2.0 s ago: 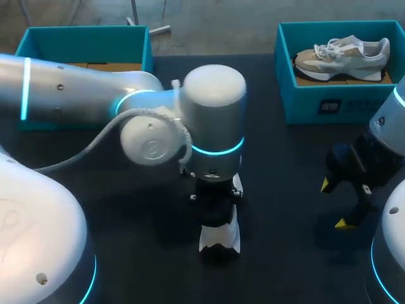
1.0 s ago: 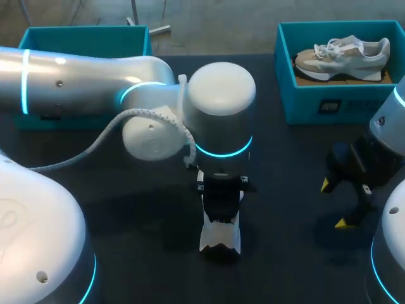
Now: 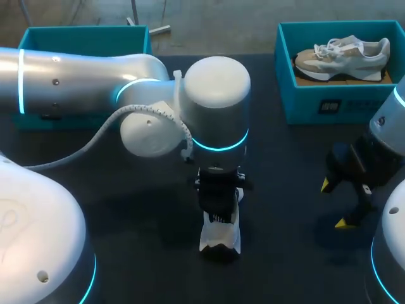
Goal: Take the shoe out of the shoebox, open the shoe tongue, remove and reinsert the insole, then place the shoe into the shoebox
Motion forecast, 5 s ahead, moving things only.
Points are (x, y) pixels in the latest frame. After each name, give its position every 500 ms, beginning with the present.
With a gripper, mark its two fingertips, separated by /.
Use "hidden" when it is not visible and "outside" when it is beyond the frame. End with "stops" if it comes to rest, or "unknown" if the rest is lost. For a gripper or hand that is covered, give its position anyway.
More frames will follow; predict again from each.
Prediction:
robot's left gripper: (221, 204)/(220, 204) (226, 200)/(212, 200) (235, 203)/(202, 202) (236, 195)/(201, 196) (236, 187)/(200, 187) (231, 170)/(196, 170) (224, 141)/(188, 143) (229, 141)/(194, 139) (231, 150)/(207, 148) (230, 162)/(214, 161) (222, 180)/(207, 180)

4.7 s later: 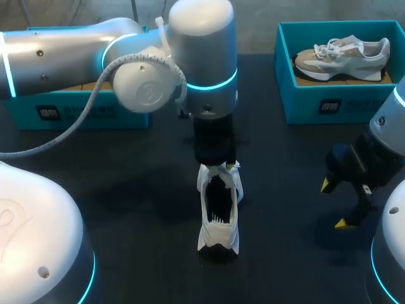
robot's left gripper: (226, 169)/(212, 168) (224, 174)/(209, 174) (222, 159)/(207, 159) (226, 170)/(218, 169) (216, 186)/(211, 186) (216, 188)/(209, 188) (218, 177)/(208, 178) (221, 173)/(190, 176) (228, 173)/(189, 177) (223, 187)/(188, 205) (216, 188)/(195, 217)

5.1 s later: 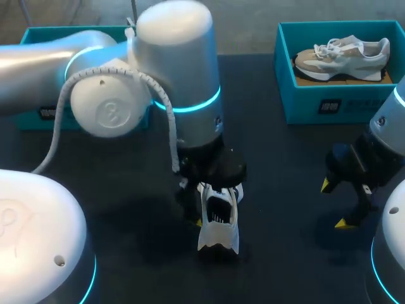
white sneaker with black logo: (220, 203) (220, 203) (220, 203) (220, 203) (224, 201) (230, 198) (237, 195) (232, 167) (222, 125) (214, 92) (201, 77)
robot's left gripper: (216, 192)/(199, 223) (216, 211)/(209, 245) (217, 212)/(213, 247) (223, 217)/(220, 251) (226, 228)/(225, 262) (225, 234)/(225, 257) (223, 243)/(223, 249) (223, 218)/(222, 224) (209, 167)/(209, 172) (201, 136)/(201, 141) (185, 120)/(185, 125)

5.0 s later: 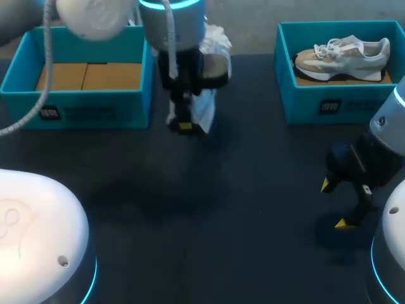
white sneaker with black logo: (201, 77) (158, 43) (130, 19) (118, 11) (95, 7) (66, 4) (59, 2) (55, 4) (61, 10) (61, 16) (61, 30)
robot's left gripper: (185, 120)/(185, 125) (138, 65)/(138, 70) (106, 43)/(105, 47) (107, 41)/(106, 45) (69, 32)/(67, 36) (48, 25)/(46, 28) (42, 19)/(41, 22) (24, 22)/(20, 25) (19, 24)/(13, 26) (9, 24)/(3, 25) (7, 26)/(1, 25)

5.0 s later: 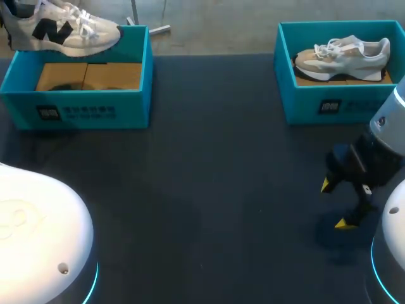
white sneaker with black logo: (61, 30) (62, 39) (65, 47) (70, 55) (74, 62) (74, 68) (74, 73) (78, 81) (81, 88) (82, 92) (82, 94)
robot's left gripper: (7, 26)/(1, 25) (8, 30)/(1, 30) (13, 46)/(7, 46) (21, 55)/(15, 54) (30, 62)/(24, 62) (26, 71)/(20, 71) (24, 76)/(18, 76) (28, 83)/(22, 82) (33, 91)/(27, 91) (35, 96)/(30, 96) (38, 99)/(32, 99)

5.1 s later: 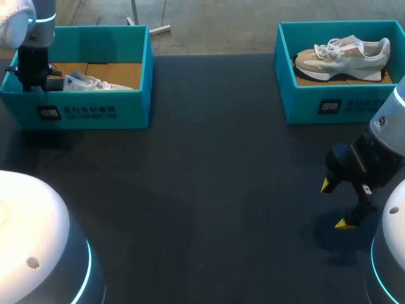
robot's left gripper: (38, 100)/(32, 99) (40, 99)/(28, 98) (44, 88)/(25, 88) (46, 75)/(14, 75) (33, 62)/outside (29, 65)/outside stops
robot's right gripper: (339, 226)/(326, 194) (338, 226)/(326, 194) (338, 226)/(326, 194) (339, 226)/(326, 194) (339, 226)/(326, 194) (339, 226)/(326, 194) (345, 189)/(347, 163) (348, 163)/(364, 145) (351, 118)/(377, 107) (353, 92)/(389, 86) (349, 78)/(386, 77)

